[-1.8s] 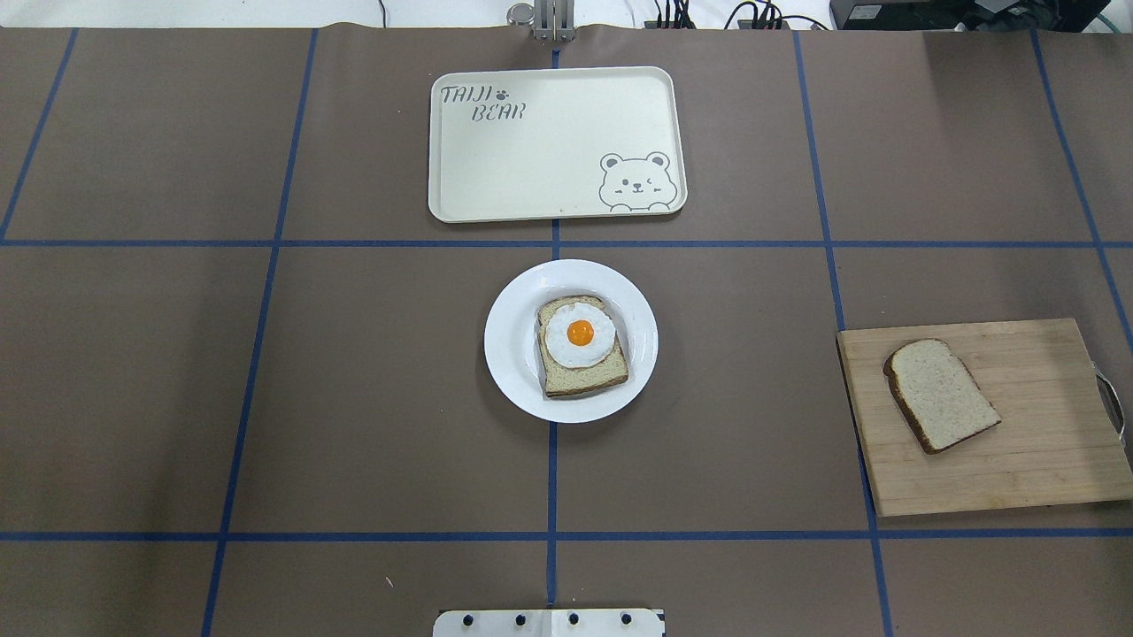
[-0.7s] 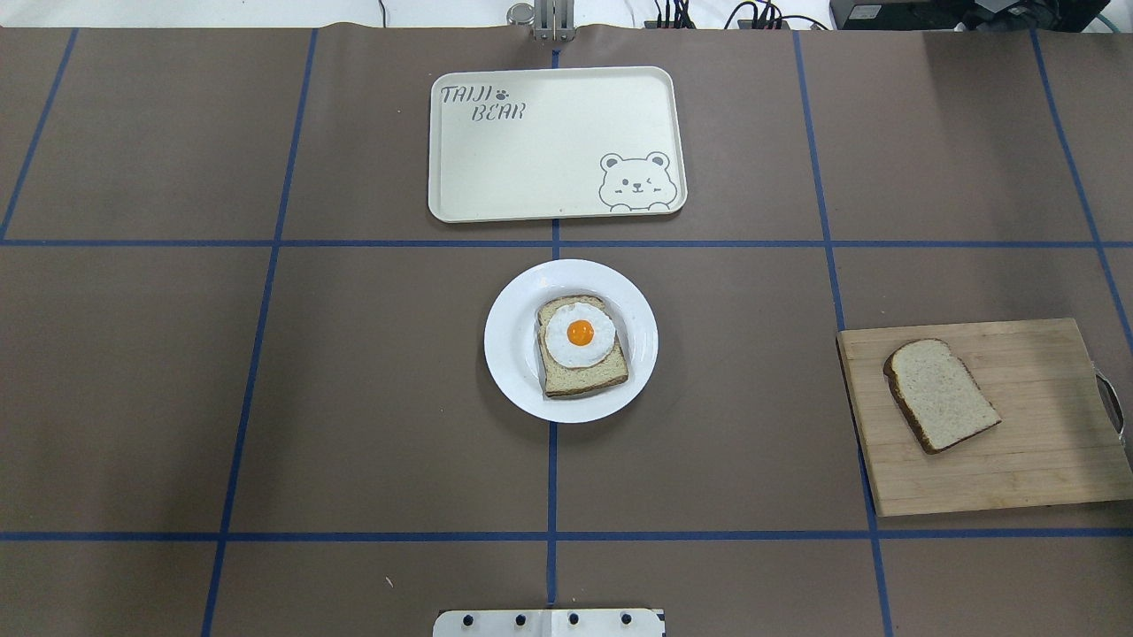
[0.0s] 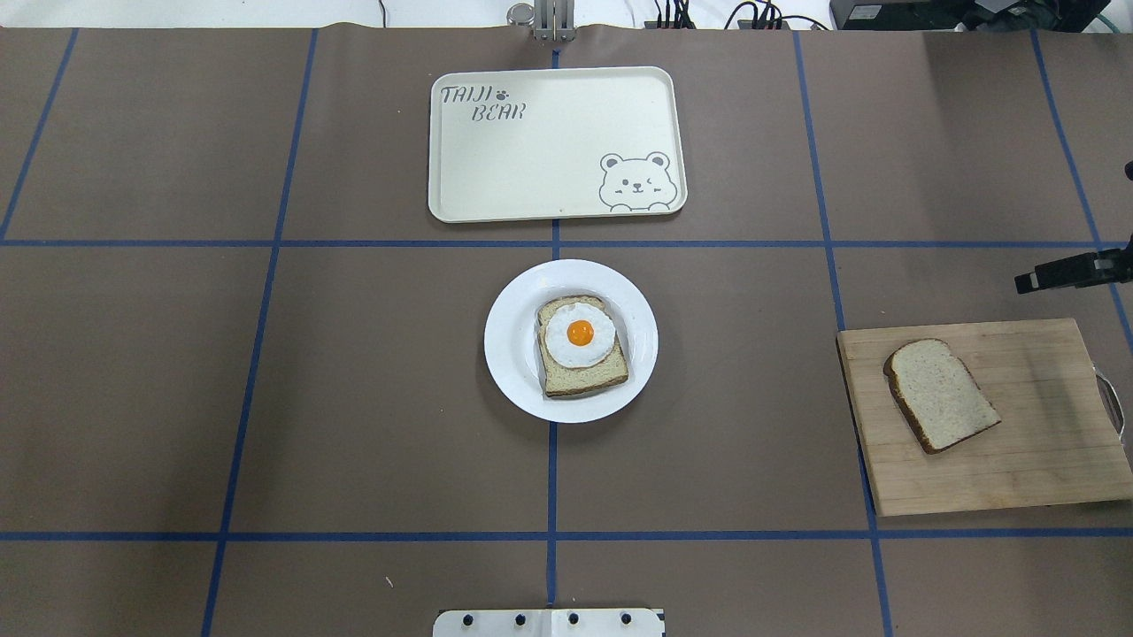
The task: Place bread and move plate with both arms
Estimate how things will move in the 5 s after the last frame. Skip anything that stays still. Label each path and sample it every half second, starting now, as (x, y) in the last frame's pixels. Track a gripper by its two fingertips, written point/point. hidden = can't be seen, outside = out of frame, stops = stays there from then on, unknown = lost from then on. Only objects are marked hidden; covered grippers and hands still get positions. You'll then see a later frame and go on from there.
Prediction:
robot's right gripper: (1019, 283)/(1073, 278) (971, 340)/(1021, 334) (945, 368)/(979, 361) (950, 386)/(978, 380) (952, 391)/(973, 385) (968, 394)/(978, 392) (981, 400)/(989, 398) (989, 395)/(991, 394) (993, 390)/(994, 390) (998, 376)/(999, 375) (1006, 373)/(1007, 373)

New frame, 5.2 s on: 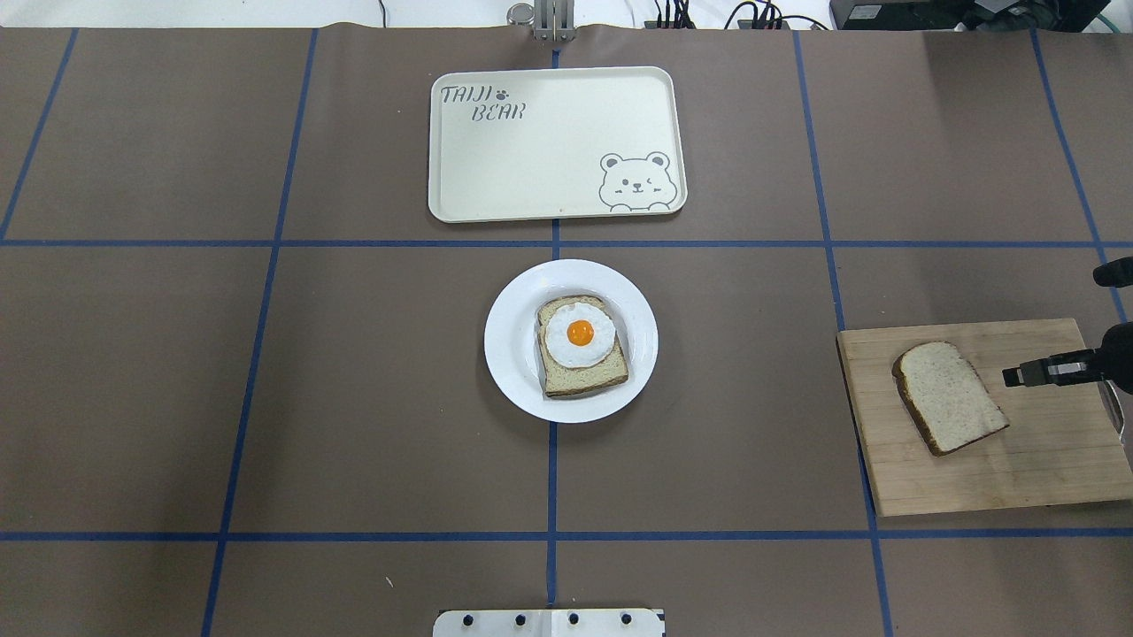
plain bread slice: (949, 396) (949, 396) (949, 397) (950, 398) (948, 400) (946, 401) (941, 397) (932, 387) (922, 361) (851, 299) (743, 299)
robot's right gripper: (1006, 378)/(1014, 377) (970, 394)/(1009, 393) (988, 418)/(1014, 417) (994, 426)/(1010, 425) (991, 428)/(1005, 427) (995, 430)/(997, 430) (994, 427)/(996, 427) (995, 410)/(997, 409) (988, 376)/(989, 375) (926, 315)/(928, 315) (749, 277)/(750, 278)

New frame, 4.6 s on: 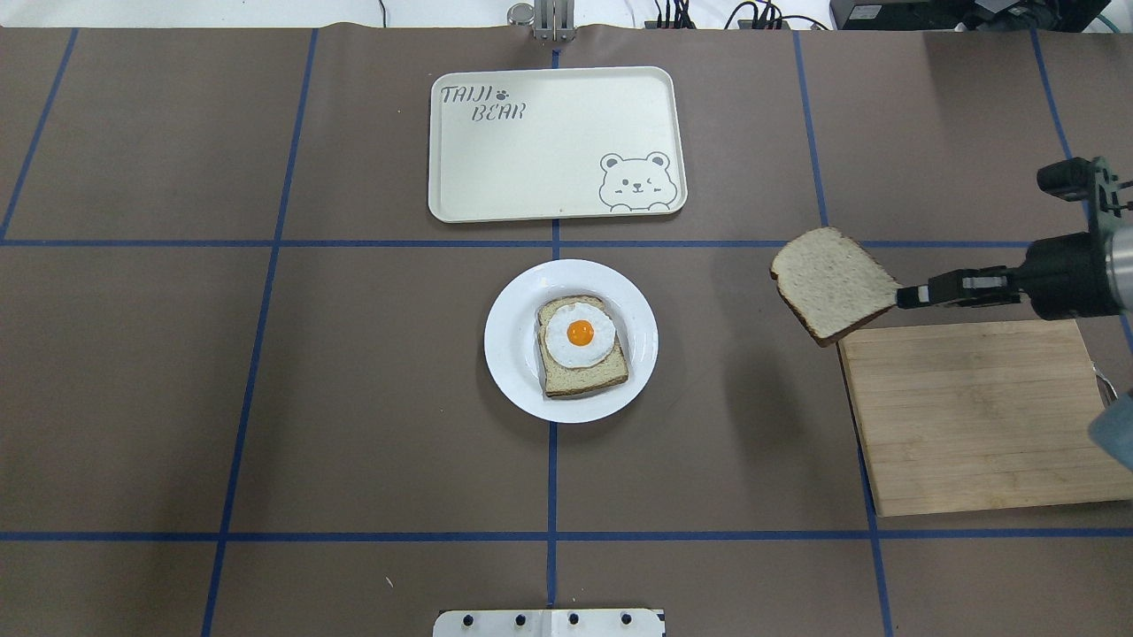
plain bread slice: (834, 285) (718, 303) (602, 321) (571, 339) stops
robot's left gripper: outside outside outside outside outside outside outside outside/(10, 151) (170, 243)/(218, 234) (356, 327)/(401, 312) (455, 379)/(499, 368)
robot's right gripper: (895, 300)/(896, 300) (711, 282)/(713, 282) (622, 336)/(623, 336) (615, 363)/(617, 364) (624, 309)/(667, 315) (768, 214)/(831, 218) (1006, 200)/(1072, 185) outside outside outside outside

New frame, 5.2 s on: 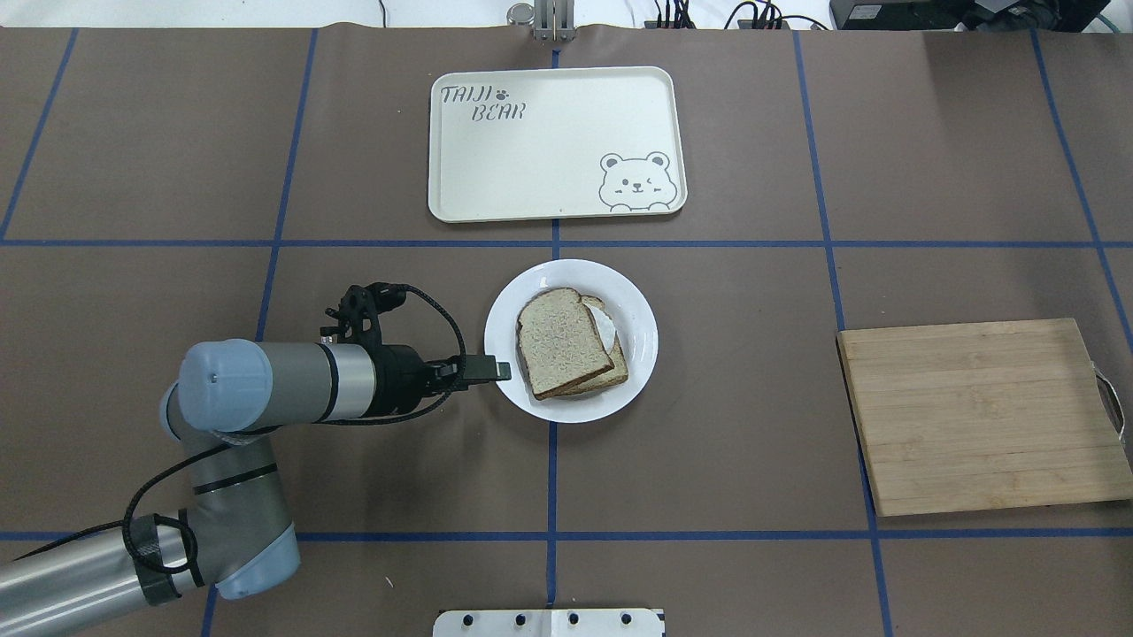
plain bread slice: (563, 341) (565, 341) (566, 338) (568, 335) (573, 325) (582, 306) (590, 286) (573, 199) (555, 115) (555, 121) (557, 134)
white round plate: (570, 340) (572, 340) (574, 337) (577, 335) (581, 326) (589, 307) (596, 288) (578, 201) (558, 116) (558, 120) (560, 130)
bread slice with fried egg: (581, 347) (582, 345) (584, 343) (586, 340) (590, 331) (596, 313) (603, 295) (586, 208) (568, 123) (569, 128) (571, 138)
robot's left gripper: (471, 387)/(512, 377) (495, 392)/(520, 387) (496, 382)/(520, 373) (500, 367)/(524, 353) (504, 364)/(524, 352) (521, 356)/(524, 353) (532, 322)/(534, 320) (512, 211)/(514, 208) (511, 147)/(512, 144) (519, 160)/(521, 157) (492, 197)/(522, 163)

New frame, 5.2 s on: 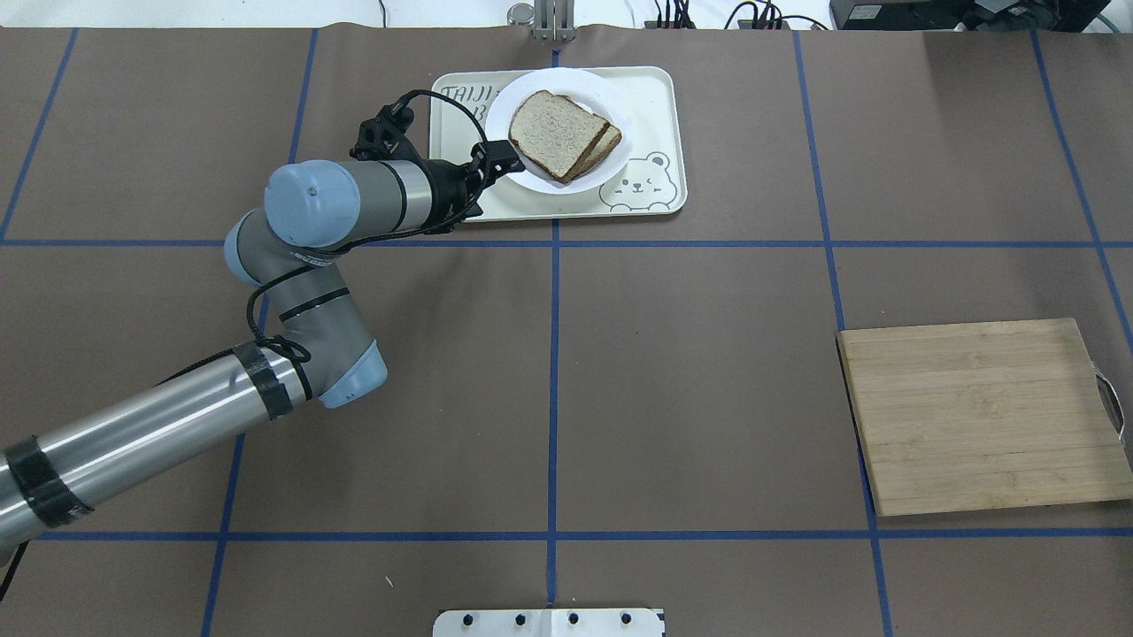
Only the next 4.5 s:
robot's left gripper: (469, 205)/(510, 166) (312, 156)/(370, 136) (76, 97)/(148, 120) outside outside outside outside outside outside outside

